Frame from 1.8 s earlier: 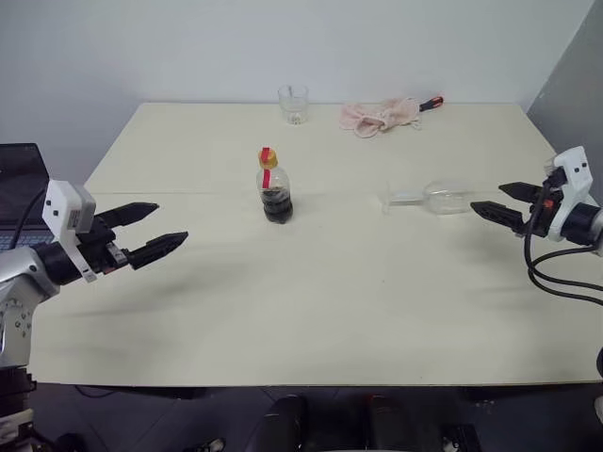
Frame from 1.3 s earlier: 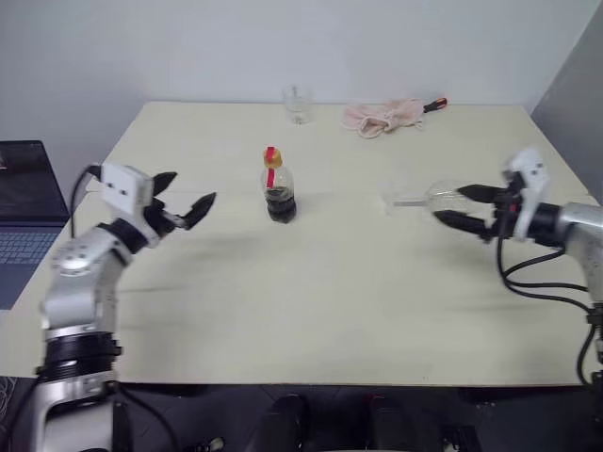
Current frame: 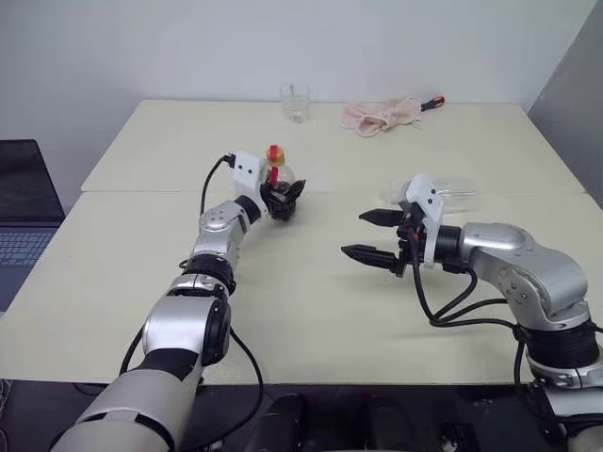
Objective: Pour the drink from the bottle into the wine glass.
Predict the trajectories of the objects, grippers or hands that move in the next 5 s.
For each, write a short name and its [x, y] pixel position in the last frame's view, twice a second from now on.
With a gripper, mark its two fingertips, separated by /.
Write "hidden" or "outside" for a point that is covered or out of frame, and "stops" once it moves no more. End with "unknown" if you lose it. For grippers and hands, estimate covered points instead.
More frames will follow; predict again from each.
drink bottle with yellow cap: [280, 186] [293, 200] [306, 215] [320, 220] [327, 236] [328, 249] [329, 254] [330, 257] [322, 244] [313, 227] [309, 218]
left gripper: [270, 177]/[306, 180] [289, 191]/[317, 200] [308, 204]/[328, 220] [326, 211]/[343, 230] [345, 222]/[356, 248] [350, 234]/[359, 263] [351, 239]/[359, 268] [352, 242]/[360, 271] [341, 229]/[352, 255] [326, 213]/[341, 234] [320, 204]/[337, 223]
right gripper: [358, 217]/[341, 249] [349, 200]/[323, 226] [341, 184]/[305, 203] [342, 175]/[304, 191] [340, 189]/[317, 218] [336, 194]/[333, 233] [331, 200]/[332, 236] [325, 207]/[327, 237] [321, 196]/[317, 221] [315, 182]/[305, 200] [316, 173]/[302, 185]

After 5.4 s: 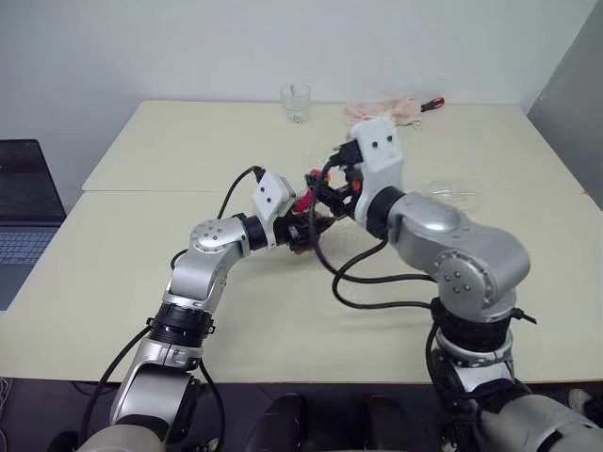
drink bottle with yellow cap: [308, 215] [320, 219] [332, 224] [344, 229] [330, 223] [314, 217] [325, 223] [332, 231] [333, 234] stops
left gripper: [318, 201]/[336, 218] [332, 205]/[348, 225] [347, 209]/[362, 231] [362, 213]/[376, 236] [346, 206]/[362, 227] [327, 198]/[344, 218] [338, 205]/[354, 227] [347, 209]/[362, 232] [350, 213]/[364, 237] [352, 217]/[365, 242] [352, 220]/[365, 246]
right gripper: [320, 169]/[304, 176] [347, 153]/[326, 171] [340, 160]/[330, 188] [333, 168]/[334, 206] [316, 167]/[311, 192] [299, 163]/[285, 178] [314, 158]/[286, 170] [333, 140]/[297, 169] [334, 146]/[309, 181] [332, 157]/[321, 194] [330, 164]/[328, 203]

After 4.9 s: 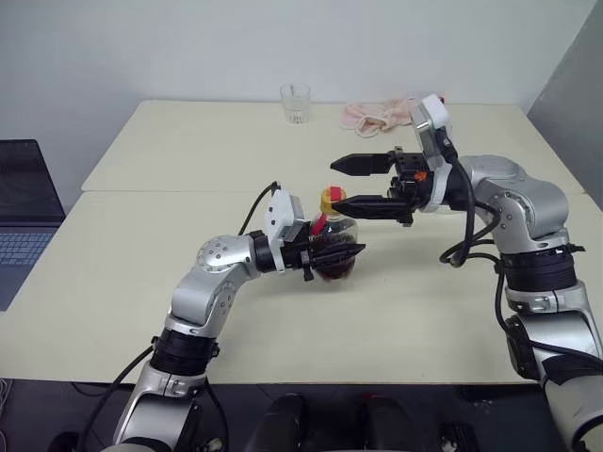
drink bottle with yellow cap: [334, 237] [333, 237] [333, 236] [334, 234] [333, 233] [332, 231] [333, 230] [334, 232] [328, 228] [327, 225] [328, 223]
left gripper: [353, 220]/[366, 246] [352, 219]/[365, 244] [352, 217]/[365, 242] [353, 216]/[366, 240] [351, 215]/[364, 239] [349, 213]/[362, 237] [350, 213]/[363, 237] [351, 215]/[364, 238] [343, 209]/[358, 233] [339, 207]/[355, 229] [337, 204]/[354, 225]
right gripper: [330, 167]/[331, 205] [326, 167]/[318, 206] [326, 169]/[313, 208] [351, 168]/[340, 204] [349, 172]/[334, 209] [335, 170]/[311, 195] [328, 177]/[317, 187] [334, 189]/[332, 199] [340, 184]/[336, 198] [357, 155]/[325, 187] [344, 176]/[310, 197]

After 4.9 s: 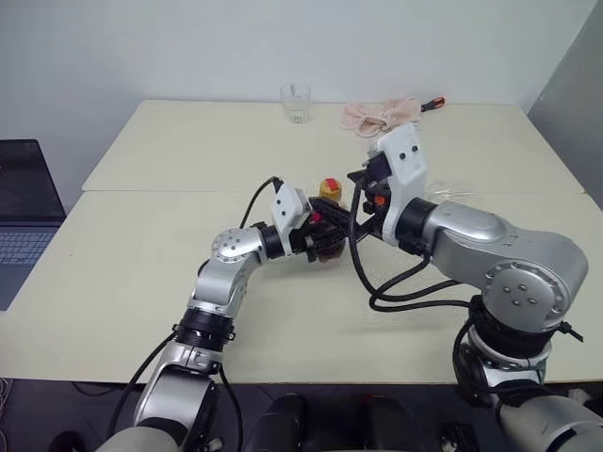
drink bottle with yellow cap: [328, 223] [330, 223] [336, 221] [332, 222] [329, 222] [328, 222] [328, 222] [338, 228] [338, 231] [335, 228] [328, 224]
left gripper: [337, 204]/[354, 225] [340, 204]/[357, 225] [348, 204]/[365, 225] [342, 205]/[360, 226] [339, 205]/[357, 225] [337, 204]/[354, 225] [336, 204]/[353, 224] [348, 211]/[365, 232] [348, 214]/[365, 235] [344, 210]/[361, 232] [337, 205]/[354, 226]
right gripper: [347, 175]/[308, 199] [335, 178]/[320, 191] [338, 174]/[332, 196] [330, 165]/[332, 213] [342, 155]/[314, 191] [351, 172]/[312, 192] [335, 178]/[318, 189] [339, 185]/[333, 202] [335, 190]/[334, 210] [337, 182]/[334, 227] [348, 169]/[318, 205]

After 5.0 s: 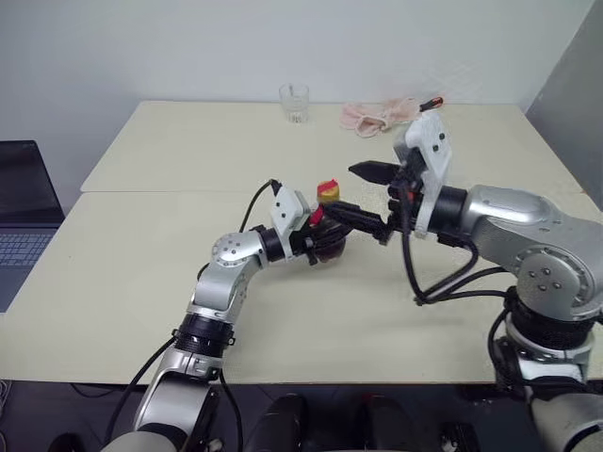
drink bottle with yellow cap: [328, 224] [328, 223] [327, 223] [334, 225] [341, 227] [328, 223] [325, 223] [326, 223] [326, 223] [328, 223] [342, 234]
left gripper: [337, 205]/[354, 226] [336, 204]/[353, 225] [336, 204]/[353, 225] [343, 208]/[360, 229] [348, 211]/[365, 232] [336, 205]/[353, 226] [334, 204]/[351, 224] [334, 204]/[351, 224] [335, 204]/[352, 224] [336, 204]/[353, 225] [350, 217]/[366, 238]
right gripper: [348, 169]/[318, 205] [346, 162]/[306, 182] [339, 172]/[309, 186] [333, 181]/[323, 193] [335, 181]/[340, 210] [330, 166]/[343, 221] [345, 158]/[321, 196] [347, 165]/[309, 187] [335, 171]/[308, 188] [327, 176]/[314, 189] [334, 193]/[337, 212]

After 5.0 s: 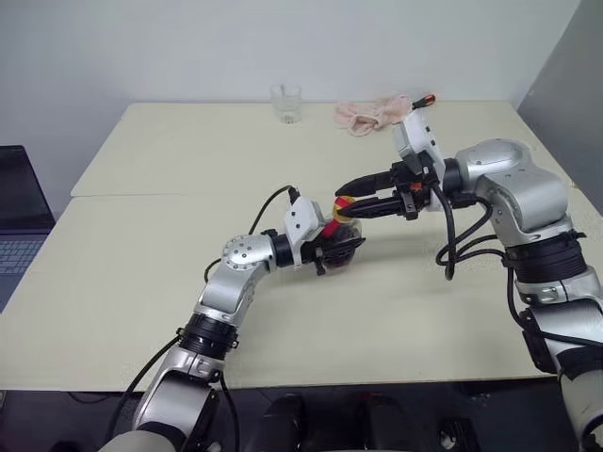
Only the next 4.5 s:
drink bottle with yellow cap: [342, 234] [325, 221] stops
left gripper: [350, 217]/[366, 238] [332, 202]/[350, 222] [334, 204]/[351, 224] [332, 203]/[350, 223] stops
right gripper: [334, 193]/[337, 212] [336, 174]/[342, 223] [326, 163]/[301, 202] [323, 159]/[297, 190] [377, 186]/[362, 224] [330, 162]/[309, 202] [323, 161]/[301, 196] [326, 164]/[305, 198] [345, 177]/[330, 215] [334, 168]/[308, 198]

